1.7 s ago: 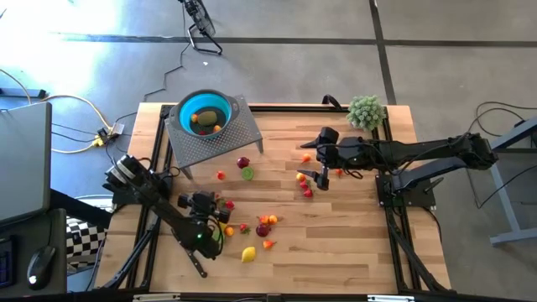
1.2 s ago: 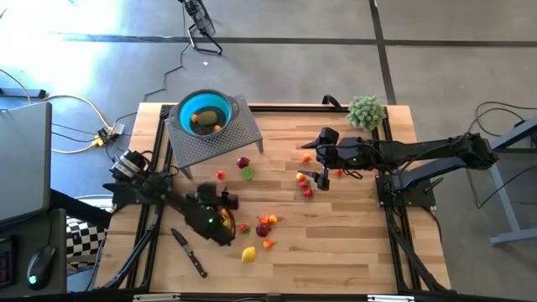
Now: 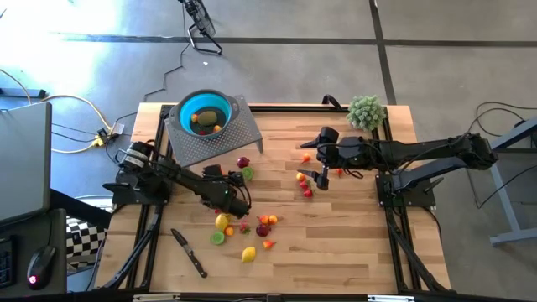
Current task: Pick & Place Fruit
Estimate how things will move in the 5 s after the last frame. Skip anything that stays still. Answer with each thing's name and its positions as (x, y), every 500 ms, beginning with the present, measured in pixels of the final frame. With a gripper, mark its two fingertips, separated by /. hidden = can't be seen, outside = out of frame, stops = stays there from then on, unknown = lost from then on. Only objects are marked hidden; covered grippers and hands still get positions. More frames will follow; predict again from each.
robot's left gripper: (213, 174)/(230, 171) (214, 173)/(230, 171) (215, 172)/(230, 170) (218, 172)/(227, 171) (220, 172)/(226, 171) (224, 172)/(226, 172) (226, 173)/(226, 173) (238, 173)/(238, 173) (244, 167)/(245, 167) (247, 148)/(247, 149) (234, 117)/(234, 117)

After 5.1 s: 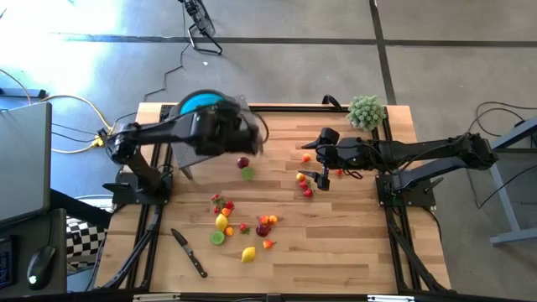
robot's left gripper: (231, 111)/(232, 111) (217, 97)/(217, 97) (208, 105)/(209, 105) (207, 105)/(211, 105) (212, 107)/(213, 108) (246, 111)/(246, 111) (273, 111)/(274, 111) (271, 108)/(272, 108) (275, 114)/(275, 114) (279, 125)/(279, 125) (280, 124)/(280, 124)

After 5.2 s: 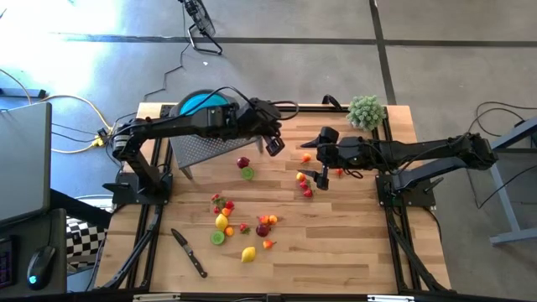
robot's left gripper: (279, 125)/(279, 125) (272, 150)/(272, 151) (245, 170)/(245, 171) (221, 171)/(221, 172) (208, 182)/(208, 183) (207, 189)/(207, 189) stops
robot's right gripper: (297, 169)/(301, 147) (298, 170)/(301, 148) (297, 169)/(300, 147) (292, 162)/(296, 139) (291, 161)/(296, 139) (283, 169)/(288, 149) (283, 175)/(286, 155) (282, 167)/(289, 149) (282, 166)/(288, 148) (282, 150)/(293, 135) (297, 142)/(312, 137)

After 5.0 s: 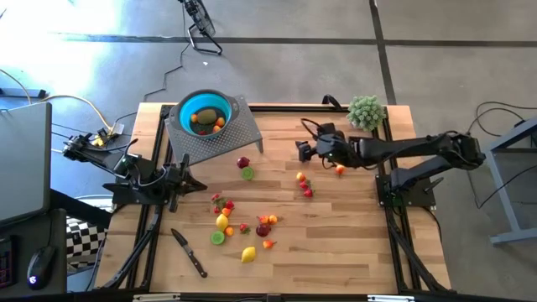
robot's right gripper: (297, 142)/(312, 137) (293, 154)/(308, 151) (296, 157)/(310, 154) (299, 157)/(313, 154) (300, 159)/(312, 157) (301, 159)/(312, 158) (303, 159)/(311, 158) (304, 159)/(310, 158) (303, 158)/(308, 157) (288, 157)/(292, 155) (270, 154)/(273, 150)

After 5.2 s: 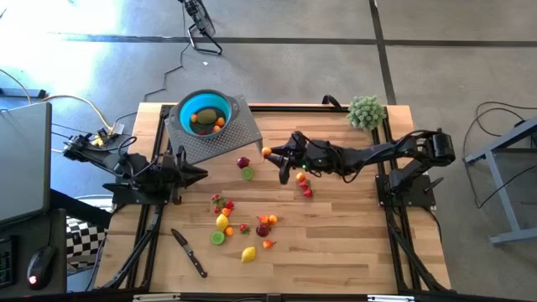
small orange-red fruit: (267, 152) (263, 154) (262, 158) (262, 160) (262, 160) (262, 160) (262, 160) (262, 160) (249, 147) (236, 134) (227, 123)
robot's left gripper: (208, 172)/(208, 175) (216, 165)/(216, 175) (233, 167)/(234, 175) (255, 165)/(256, 172) (263, 165)/(264, 172) (263, 166)/(264, 170) (263, 167)/(263, 167) (263, 168)/(263, 168) (261, 166)/(261, 166) (239, 142)/(239, 142) (213, 119)/(213, 119)
robot's right gripper: (266, 155)/(268, 151) (262, 158)/(264, 151) (262, 162)/(263, 155) (262, 165)/(263, 158) (262, 165)/(263, 158) (262, 165)/(263, 158) (262, 165)/(263, 158) (262, 168)/(263, 158) (269, 168)/(276, 148) (276, 158)/(286, 140) (278, 150)/(288, 136)

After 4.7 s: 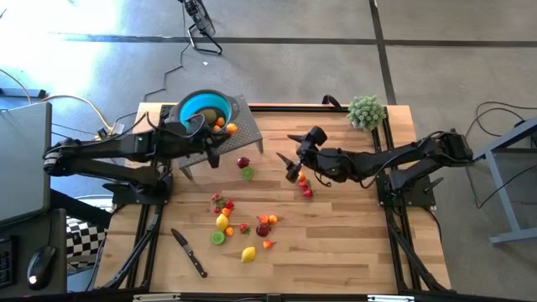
small orange-red fruit: (231, 128) (224, 120) (218, 111) (213, 105) (216, 111) stops
robot's left gripper: (229, 133)/(229, 133) (206, 111)/(206, 111) (207, 111)/(207, 111) (208, 110)/(210, 110) (213, 105)/(215, 107) (217, 108)/(217, 108) (221, 124)/(221, 125) (219, 154)/(219, 155) (220, 176)/(220, 177) stops
robot's right gripper: (277, 153)/(287, 137) (278, 150)/(288, 136) (278, 150)/(288, 136) (278, 151)/(288, 136) (279, 151)/(288, 137) (279, 151)/(288, 137) (279, 152)/(289, 138) (279, 152)/(289, 138) (281, 152)/(291, 140) (299, 147)/(314, 140) (326, 159)/(342, 158)

